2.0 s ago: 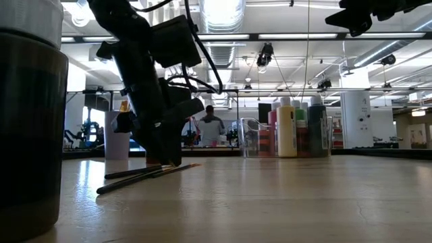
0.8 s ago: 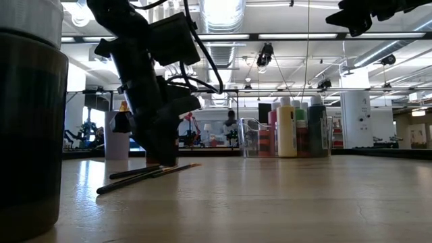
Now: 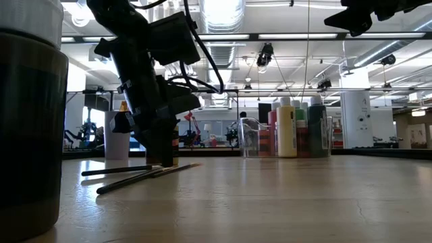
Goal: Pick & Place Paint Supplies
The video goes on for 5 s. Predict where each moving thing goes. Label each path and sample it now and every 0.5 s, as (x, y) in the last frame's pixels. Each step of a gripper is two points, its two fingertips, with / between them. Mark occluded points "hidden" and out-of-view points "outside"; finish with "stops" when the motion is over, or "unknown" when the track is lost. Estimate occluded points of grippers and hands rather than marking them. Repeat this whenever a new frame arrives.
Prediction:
black paintbrush: (125, 170) (108, 169) (123, 133) (124, 97) (122, 70) (127, 79) (125, 86) (124, 94) (121, 104) (119, 114) (118, 121)
robot's left gripper: (160, 169)/(160, 169) (155, 158)/(155, 158) (159, 126)/(159, 126) (153, 66)/(153, 66) (131, 53)/(131, 53) (135, 63)/(135, 63) (132, 63)/(132, 63) (131, 71)/(131, 71) (129, 80)/(129, 80) (125, 90)/(125, 90) (123, 98)/(123, 98)

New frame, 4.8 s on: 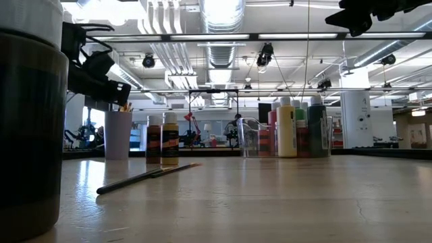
small yellow paint bottle: (170, 139) (170, 139) (170, 139) (170, 139) (170, 139) (170, 139) (170, 139) (168, 139) (164, 139) (160, 139) (159, 139)
robot's left gripper: (123, 95)/(123, 95) (123, 100)/(123, 100) (124, 94)/(127, 95) (159, 46)/(161, 45) outside (202, 27)/(204, 25) (205, 80)/(209, 79) (203, 115)/(208, 112) (198, 133)/(204, 132) (190, 158)/(196, 159) (190, 159)/(195, 160)

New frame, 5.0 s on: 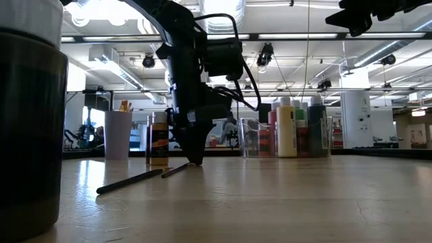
small red-brown paint bottle: (154, 140) (150, 140) (144, 140) stops
robot's left gripper: (190, 159)/(195, 160) (180, 152)/(187, 153) (175, 156)/(189, 155) (184, 156)/(198, 155) (178, 156)/(190, 156) (169, 153)/(179, 156) (183, 142)/(194, 143) (181, 155)/(193, 157) (181, 161)/(193, 162) (189, 161)/(193, 161) (194, 162)/(194, 162)

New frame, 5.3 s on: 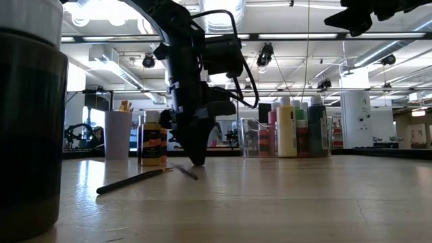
robot's left gripper: (194, 162)/(198, 162) (192, 146)/(197, 146) (188, 113)/(189, 113) (165, 85)/(167, 86) (130, 68)/(131, 69) (104, 117)/(105, 121) (131, 131)/(131, 136) (130, 139)/(132, 143) (140, 145)/(142, 149) (150, 150)/(154, 155) (155, 150)/(159, 154)

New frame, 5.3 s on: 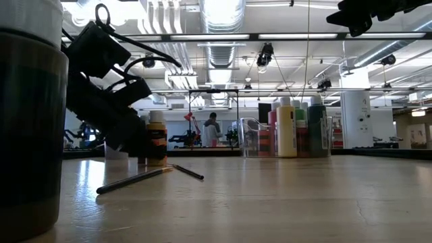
small yellow paint bottle: (156, 139) (162, 99) (169, 59) (180, 30) (195, 28) (214, 33) (242, 31) (238, 39) (231, 45) (225, 49) (221, 51)
robot's left gripper: (158, 149)/(162, 152) (159, 147)/(160, 148) (161, 92)/(162, 90) (187, 41)/(186, 34) (198, 48)/(197, 40) (217, 48)/(215, 41) (241, 51)/(240, 47) (236, 58)/(236, 54) (229, 64)/(228, 59) (221, 65)/(219, 59) (217, 67)/(214, 62)
robot's right gripper: (339, 9)/(328, 22) (340, 8)/(327, 23) (341, 6)/(326, 24) outside outside/(275, 15) (256, 10)/(250, 29) outside/(247, 20) outside/(243, 16) (238, 13)/(236, 27) (230, 21)/(228, 35) (229, 26)/(227, 36)

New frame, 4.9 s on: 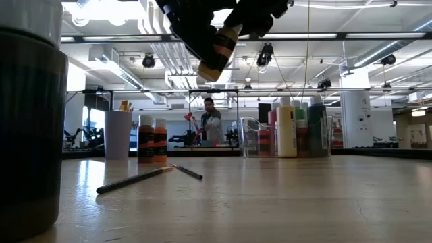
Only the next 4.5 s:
small yellow paint bottle: (221, 51) (221, 51) (221, 52) (229, 62) (250, 82) (266, 93) (265, 103) (260, 112) (267, 131) (266, 134)
robot's left gripper: (217, 67)/(214, 62) (217, 67)/(214, 62) (217, 67)/(214, 62) (215, 71)/(212, 63) (181, 64)/(179, 63) (186, 52)/(189, 50) (185, 48)/(188, 45) stops
robot's right gripper: (228, 26)/(226, 37) (229, 26)/(227, 34) (230, 29)/(229, 34) (232, 35)/(231, 39) (256, 66)/(257, 67) (267, 81)/(269, 80) (264, 83)/(267, 83) (257, 98)/(259, 97) (263, 115)/(265, 114) (262, 117)/(264, 117)

